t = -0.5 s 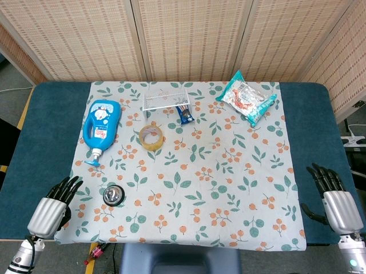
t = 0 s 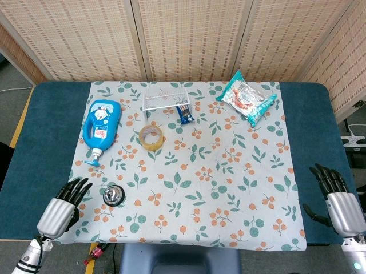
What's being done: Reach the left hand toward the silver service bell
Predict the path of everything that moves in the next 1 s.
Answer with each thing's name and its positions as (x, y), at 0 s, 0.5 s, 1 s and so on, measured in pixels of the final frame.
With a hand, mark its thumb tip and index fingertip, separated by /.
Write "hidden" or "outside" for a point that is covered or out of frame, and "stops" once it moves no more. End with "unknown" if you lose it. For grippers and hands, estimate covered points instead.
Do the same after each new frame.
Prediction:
left robot hand: (77, 209)/(92, 184) (110, 213)/(126, 191) (114, 212)/(130, 192)

